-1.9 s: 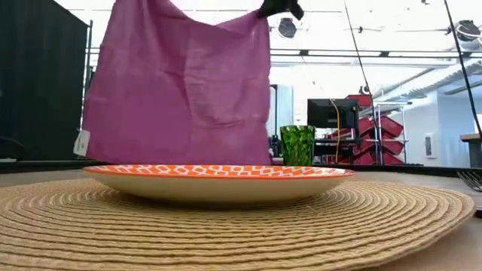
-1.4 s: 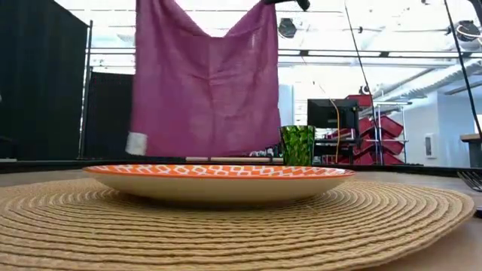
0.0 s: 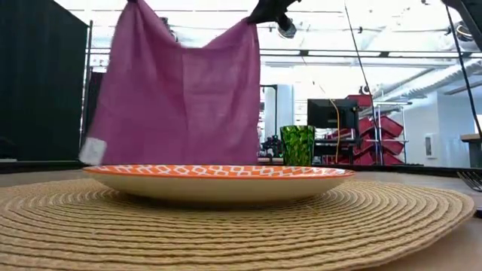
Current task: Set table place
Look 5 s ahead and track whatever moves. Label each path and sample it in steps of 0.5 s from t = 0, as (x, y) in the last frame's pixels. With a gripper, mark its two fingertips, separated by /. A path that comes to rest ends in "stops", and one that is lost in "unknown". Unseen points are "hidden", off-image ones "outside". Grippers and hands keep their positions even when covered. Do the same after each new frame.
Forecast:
purple cloth napkin: (179, 98) (207, 108) (234, 119) (247, 122) (254, 119) (254, 118) (256, 120) (259, 124) (262, 128) stops
left gripper: (132, 1)/(136, 0) outside outside outside outside (135, 16)/(133, 13) (148, 26)/(146, 23) (129, 50)/(129, 46) (104, 110)/(109, 106) (113, 132)/(123, 129) (106, 168)/(124, 165)
right gripper: (247, 19)/(250, 23) (271, 19)/(274, 23) (295, 18)/(297, 23) (310, 14)/(313, 19) (325, 4)/(327, 8) (319, 5)/(321, 11) (321, 12)/(323, 18) (319, 22)/(321, 27) (315, 31)/(319, 36) stops

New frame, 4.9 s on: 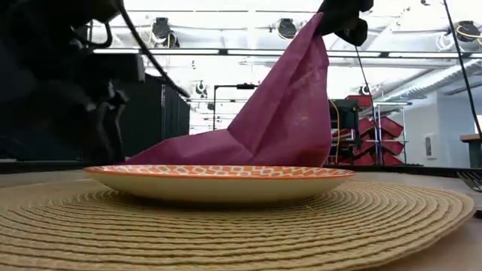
purple cloth napkin: (261, 128) (263, 128) (262, 128) (261, 128) (253, 132) (220, 123) (212, 116) (209, 120) (207, 124) (205, 128) (192, 114)
round woven placemat: (220, 224) (218, 224) (218, 224) (210, 224) stops
left gripper: (105, 167)/(123, 164) (107, 173)/(127, 170) (105, 173)/(120, 170) (111, 170)/(117, 169) (112, 120)/(118, 118) (84, 44)/(90, 41) (98, 29)/(103, 26) (119, 31)/(124, 28) (140, 33)/(144, 30) (161, 35)/(165, 32) (114, 19)/(117, 16)
right gripper: (315, 30)/(319, 35) (313, 30)/(316, 35) (315, 30)/(319, 35) (315, 29)/(319, 34) (328, 39)/(331, 44) (332, 29)/(335, 33) (308, 18)/(311, 23) (287, 29)/(290, 33) (267, 40)/(269, 44) (246, 50)/(249, 55) (258, 31)/(261, 35)

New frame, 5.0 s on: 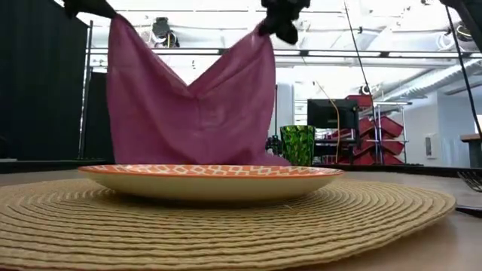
purple cloth napkin: (192, 114) (191, 111) (208, 117) (200, 109) (193, 101) (200, 117) (212, 139) (216, 154) (215, 162) stops
left gripper: (114, 19)/(117, 16) (82, 16)/(86, 12) (139, 44)/(143, 40) outside outside outside (79, 96)/(84, 93) (94, 111)/(99, 108) (100, 118)/(108, 115) (136, 73)/(142, 73) (114, 92)/(120, 88)
right gripper: (258, 31)/(261, 35) (256, 20)/(259, 25) (283, 5)/(285, 10) outside outside outside (316, 90)/(321, 92) (311, 106)/(316, 108) (314, 120)/(325, 124) (310, 120)/(325, 124) (340, 86)/(348, 102)

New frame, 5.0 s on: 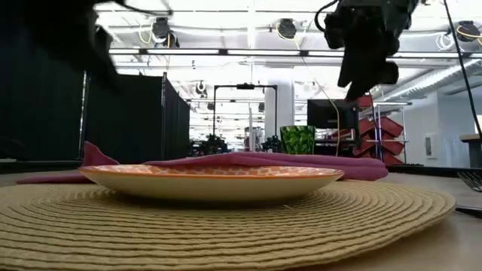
purple cloth napkin: (215, 165) (215, 165) (215, 165) (215, 165) (215, 165) (215, 165) (215, 165) (215, 165) (215, 164) (213, 158) (210, 149)
left gripper: (114, 92)/(120, 88) (69, 124)/(84, 118) (24, 157)/(48, 148) (8, 175)/(35, 166) (11, 183)/(36, 175) (14, 186)/(35, 179) (15, 186)/(35, 180) (15, 186)/(35, 180) (15, 186)/(35, 180) (28, 166)/(44, 160) (49, 132)/(60, 128)
right gripper: (340, 86)/(348, 102) (343, 103)/(351, 113) (347, 120)/(355, 125) (348, 126)/(356, 130) (348, 126)/(357, 131) (357, 150)/(365, 151) (364, 170)/(370, 171) (371, 179)/(376, 180) (372, 180)/(377, 180) (365, 163)/(370, 164) (354, 134)/(359, 135)

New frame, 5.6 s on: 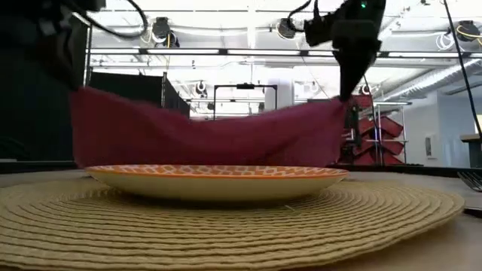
purple cloth napkin: (206, 138) (198, 111) (205, 99) (219, 102) (213, 104) (201, 111) (201, 119) (218, 120) (219, 120) (214, 115) (200, 111)
left gripper: (74, 91)/(79, 89) (108, 41)/(113, 38) (119, 32)/(124, 30) (110, 36)/(115, 33) (118, 33)/(123, 30) (142, 31)/(146, 28) (170, 38)/(174, 36) (203, 52)/(207, 50) (209, 45)/(213, 43) (187, 38)/(191, 35) (157, 36)/(161, 33)
right gripper: (341, 100)/(346, 101) (299, 58)/(304, 59) (294, 45)/(298, 47) (331, 54)/(337, 55) (313, 56)/(318, 58) (275, 60)/(280, 62) (247, 58)/(252, 60) (232, 44)/(236, 47) (225, 45)/(230, 48) (238, 47)/(243, 50) (249, 46)/(254, 49)

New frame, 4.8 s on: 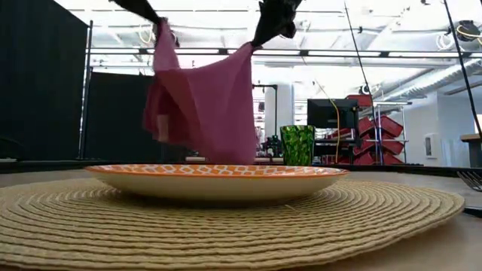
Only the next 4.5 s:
purple cloth napkin: (203, 107) (194, 118) (201, 129) (211, 136) (215, 135) (217, 136) (217, 138) (218, 140) stops
left gripper: (157, 24)/(161, 20) (156, 54)/(161, 51) (164, 74)/(168, 72) (152, 125)/(158, 122) (135, 133)/(141, 130) (144, 126)/(150, 122) (154, 124)/(160, 120) (139, 133)/(144, 130) (123, 143)/(129, 139) (123, 142)/(129, 139)
right gripper: (251, 44)/(255, 47) (246, 49)/(251, 52) (236, 58)/(240, 61) (241, 62)/(244, 65) (255, 56)/(259, 59) (257, 58)/(261, 61) (253, 64)/(257, 67) (254, 64)/(259, 67) (256, 65)/(260, 68) (247, 61)/(252, 63)

